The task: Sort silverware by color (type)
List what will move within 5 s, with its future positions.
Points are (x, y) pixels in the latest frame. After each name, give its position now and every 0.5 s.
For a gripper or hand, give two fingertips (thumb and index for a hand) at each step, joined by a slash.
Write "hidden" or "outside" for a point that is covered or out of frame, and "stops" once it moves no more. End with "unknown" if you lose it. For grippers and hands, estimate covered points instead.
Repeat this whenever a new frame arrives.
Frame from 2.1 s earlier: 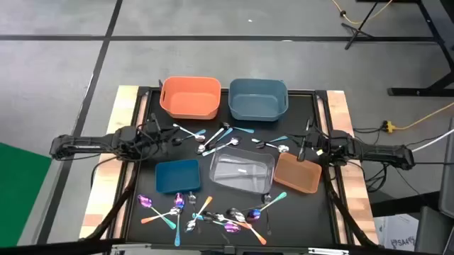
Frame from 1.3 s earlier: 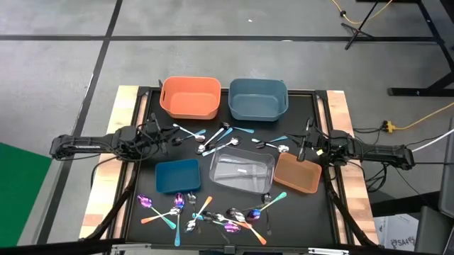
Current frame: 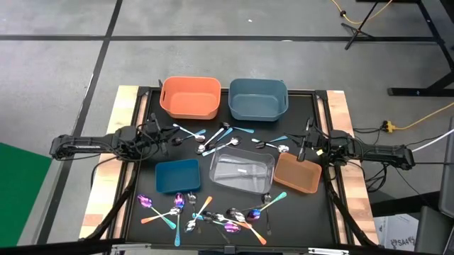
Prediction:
right gripper: (287, 135)/(287, 137) (284, 132)/(285, 135) (288, 124)/(286, 131) (296, 115)/(292, 124) (296, 110)/(292, 119) (293, 113)/(291, 123) (288, 122)/(288, 132) (284, 128)/(285, 138) (281, 132)/(283, 141) stops

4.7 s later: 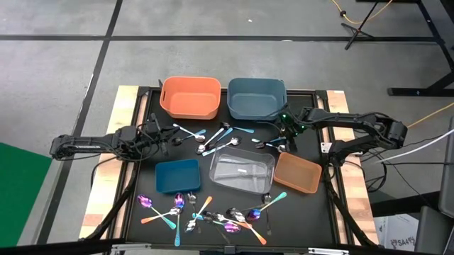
black spoon with teal handle: (271, 142) (271, 142) (271, 142) (271, 142) (271, 142) (271, 141) (274, 142) (277, 147) (277, 150) (281, 145) (287, 142)
right gripper: (280, 134)/(282, 143) (279, 135)/(281, 143) (278, 137)/(279, 142) (277, 138)/(278, 142) (276, 139)/(277, 142) (276, 139)/(277, 142) (279, 141)/(279, 143) (281, 146)/(281, 149) (280, 149)/(281, 152) (284, 144)/(285, 146) (289, 141)/(290, 144)

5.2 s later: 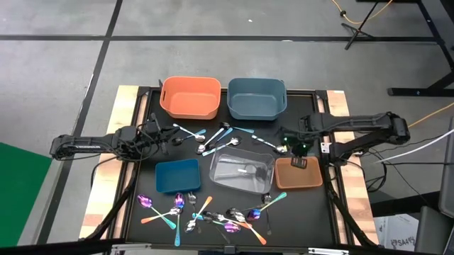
black spoon with teal handle: (288, 142) (287, 164) (287, 169) (287, 161) (289, 144) (275, 108) (262, 98) (257, 97) (257, 102) (258, 106) (258, 106)
right gripper: (291, 141)/(292, 144) (290, 162)/(292, 165) (290, 167)/(291, 170) (290, 159)/(291, 162) (292, 143)/(293, 145) (278, 108)/(278, 110) (266, 97)/(266, 100) (261, 94)/(261, 98) (261, 97)/(260, 102) (260, 99)/(260, 106) (262, 91)/(261, 98)

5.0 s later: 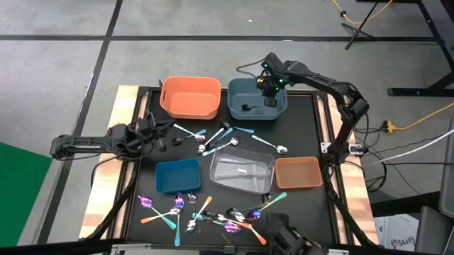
left gripper: (175, 120)/(175, 123) (171, 111)/(171, 117) (188, 106)/(191, 114) (192, 111)/(191, 119) (190, 118)/(189, 126) (189, 125)/(188, 133) (190, 128)/(188, 135) (190, 129)/(188, 136) stops
right gripper: (262, 91)/(261, 98) (269, 91)/(267, 98) (275, 101)/(275, 110) (275, 106)/(275, 114) stops

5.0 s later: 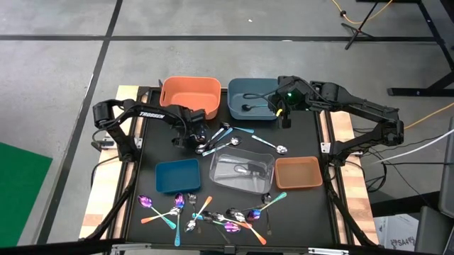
silver spoon with white handle: (190, 132) (189, 134) (190, 132) (196, 124) (200, 112) (196, 92) (193, 90) (194, 95) (194, 99) (194, 102) (194, 105)
left gripper: (189, 132)/(188, 136) (189, 133)/(188, 135) (190, 131)/(189, 134) (195, 123)/(194, 125) (199, 111)/(198, 113) (194, 90)/(194, 92) (192, 89)/(192, 92) (192, 93)/(192, 96) (193, 98)/(193, 100) (193, 98)/(193, 103) (193, 97)/(194, 104)
right gripper: (275, 106)/(275, 115) (278, 108)/(277, 116) (287, 111)/(286, 120) (285, 119)/(284, 127) (283, 125)/(283, 133) (283, 126)/(283, 134) (283, 126)/(283, 135) (283, 126)/(283, 135) (283, 126)/(283, 135) (281, 128)/(281, 136) (277, 130)/(277, 138)
hand on the left: outside outside outside outside outside outside (159, 250)/(151, 242) (162, 248)/(153, 239) (165, 245)/(156, 236) stops

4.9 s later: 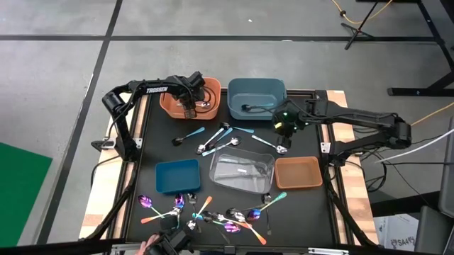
right gripper: (279, 130)/(278, 138) (272, 132)/(271, 140) (267, 134)/(264, 142) (264, 136)/(261, 144) (263, 137)/(261, 144) (263, 137)/(260, 145) (262, 138)/(259, 144) (261, 139)/(259, 143) (261, 139)/(259, 143) (260, 138)/(258, 141) (259, 134)/(257, 137)

